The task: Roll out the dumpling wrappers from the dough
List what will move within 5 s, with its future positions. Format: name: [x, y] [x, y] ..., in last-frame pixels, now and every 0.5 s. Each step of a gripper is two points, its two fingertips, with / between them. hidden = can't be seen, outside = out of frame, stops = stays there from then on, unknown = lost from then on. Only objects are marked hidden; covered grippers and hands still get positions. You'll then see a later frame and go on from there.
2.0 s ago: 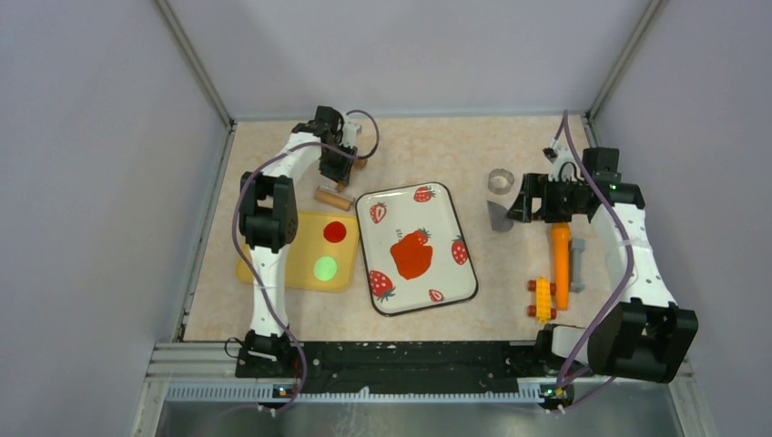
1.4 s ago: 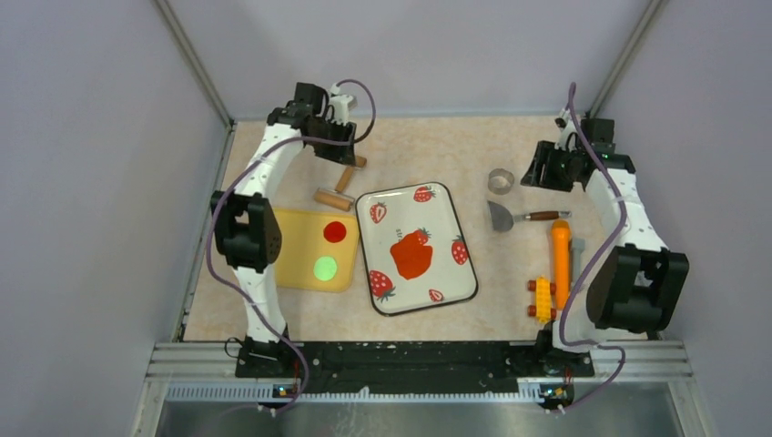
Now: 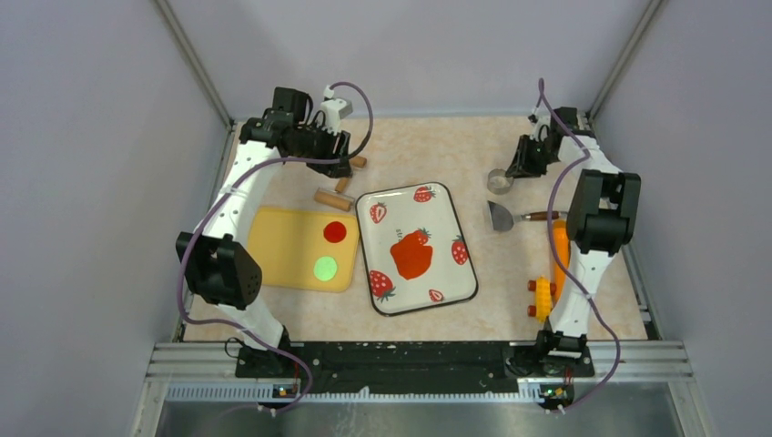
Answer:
metal ring cutter: [499, 181] [496, 181] [495, 176] [474, 181] [427, 227] [410, 256] stops
robot's left gripper: [339, 168]/[351, 174] [339, 168]/[352, 174] [340, 168]/[352, 174] [366, 172]/[377, 174] [390, 226]/[400, 224] [351, 208]/[362, 203] [344, 205]/[356, 199] [339, 203]/[351, 197] [336, 203]/[348, 196] [335, 202]/[347, 196] [348, 212]/[363, 207]
robot's right gripper: [506, 175]/[512, 177] [506, 177]/[510, 178] [506, 178]/[507, 178] [483, 172]/[484, 172] [436, 225]/[437, 225] [417, 244]/[417, 243] [417, 243]/[417, 242] [419, 247]/[419, 246] [418, 248]/[419, 247] [417, 251]/[420, 246] [421, 232]/[429, 224]

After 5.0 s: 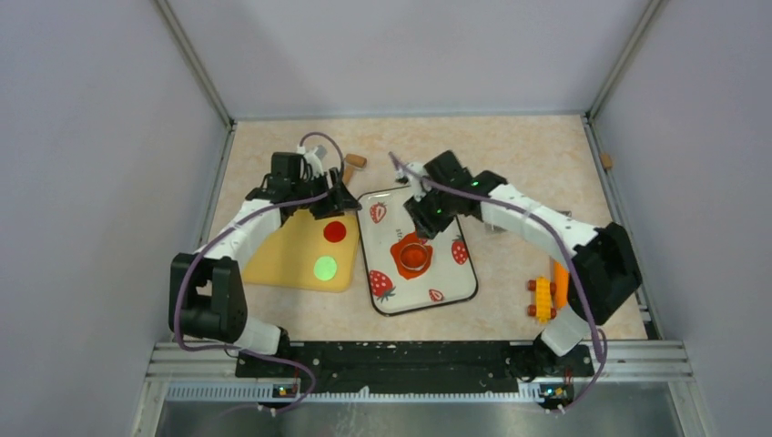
robot's left gripper: [347, 212]/[362, 207] [394, 232]/[405, 233] [396, 245]/[403, 246] [400, 250]/[407, 250] [404, 253]/[404, 253] [404, 253]/[404, 253] [404, 253]/[404, 253] [405, 250]/[405, 250] [406, 249]/[406, 249] [399, 250]/[399, 250] [388, 240]/[397, 244]
robot's right gripper: [420, 233]/[428, 225] [436, 252]/[447, 249] [429, 255]/[438, 254] [426, 252]/[431, 251] [425, 253]/[427, 253] [426, 254]/[427, 254] [427, 254]/[427, 254] [427, 255]/[428, 255] [426, 255]/[426, 255] [419, 252]/[420, 252] [427, 218]/[431, 215]

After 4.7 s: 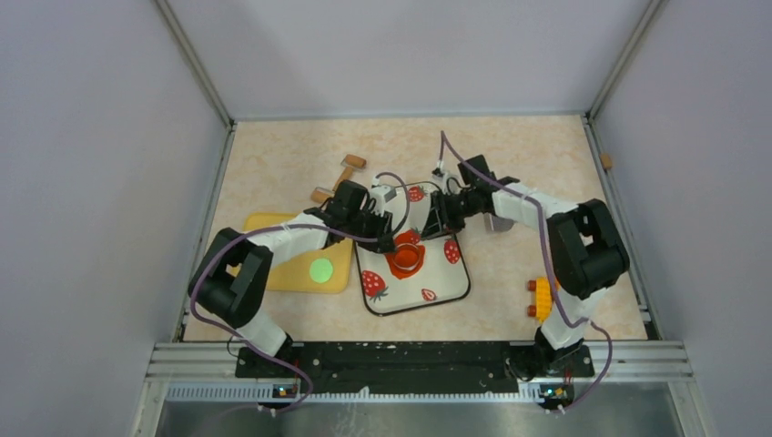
robot's left gripper: [391, 248]/[397, 250] [396, 224]/[403, 230] [399, 239]/[403, 243] [402, 248]/[405, 251] [403, 247]/[405, 249] [404, 248]/[404, 248] [406, 246]/[406, 246] [408, 246]/[408, 246] [407, 255]/[407, 255] stops
robot's right gripper: [421, 237]/[426, 237] [422, 238]/[423, 231] [411, 267]/[408, 259] [414, 272]/[411, 265] [412, 269]/[410, 266] [410, 268]/[410, 267] [406, 269]/[406, 268] [404, 270]/[404, 269] [411, 279]/[410, 278] stops

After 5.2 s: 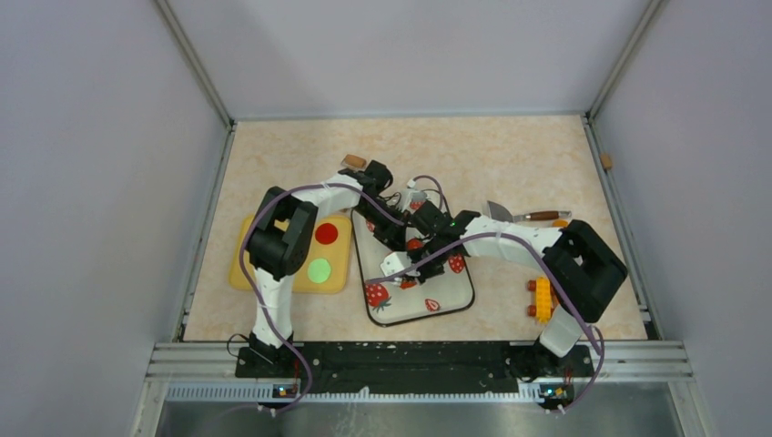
robot's left gripper: [406, 258]/[406, 258] [408, 256]/[408, 256] [409, 254]/[409, 254] [410, 255]/[410, 255] [411, 253]/[413, 254] [385, 199]/[392, 201] [368, 191]/[377, 194] [357, 191]/[368, 196] [355, 199]/[367, 203] [348, 218]/[363, 221] [353, 232]/[368, 231]
robot's right gripper: [415, 280]/[414, 279] [411, 280]/[411, 280] [409, 280]/[409, 279] [412, 280]/[411, 280] [418, 282]/[418, 281] [423, 283]/[423, 282] [451, 239]/[451, 238] [465, 202]/[466, 202] [462, 210]/[463, 209] [453, 212]/[460, 196] [413, 274]/[414, 243]

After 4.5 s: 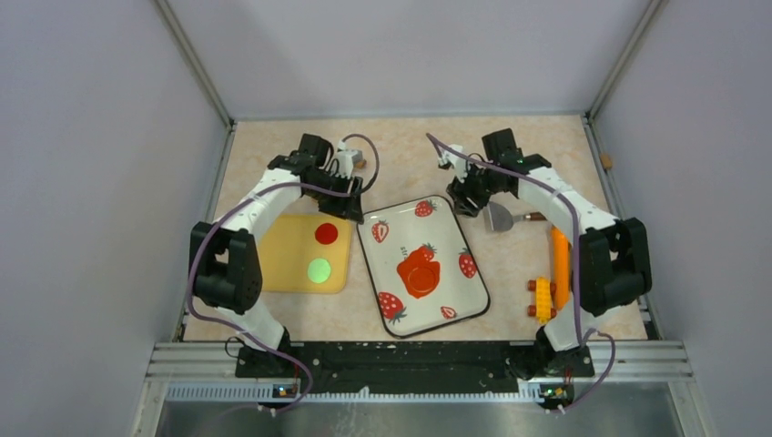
robot's left gripper: [349, 217]/[363, 221] [352, 232]/[368, 231] [359, 242]/[370, 239] [366, 240]/[369, 240] [366, 239]/[368, 239] [366, 239]/[368, 238] [365, 237]/[367, 237] stops
robot's right gripper: [454, 212]/[461, 197] [414, 274]/[414, 244] [400, 283]/[402, 254] [402, 282]/[404, 255] [399, 277]/[403, 257] [403, 271]/[406, 260] [414, 268]/[416, 257] [404, 280]/[396, 255] [399, 274]/[390, 253] [403, 274]/[396, 256] [404, 276]/[399, 262]

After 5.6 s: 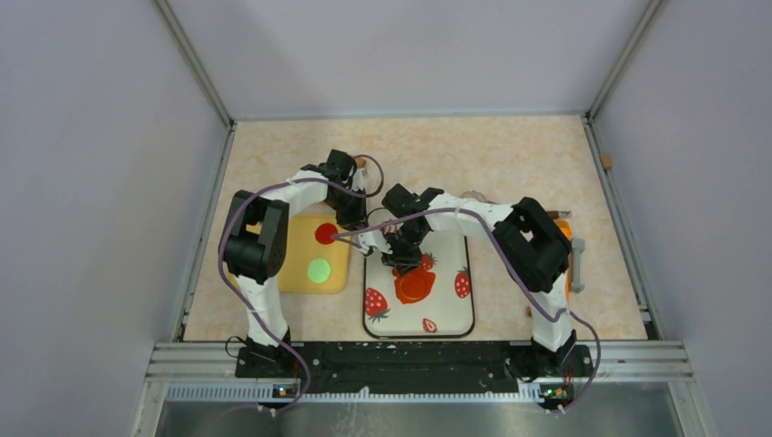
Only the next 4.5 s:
robot's right gripper: [400, 275]/[398, 268] [398, 269]/[397, 267] [398, 270]/[398, 268] [402, 274]/[400, 267] [399, 280]/[396, 267] [397, 271]/[395, 259] [399, 274]/[398, 265] [398, 272]/[398, 269] [399, 274]/[399, 273] [415, 290]/[415, 289]

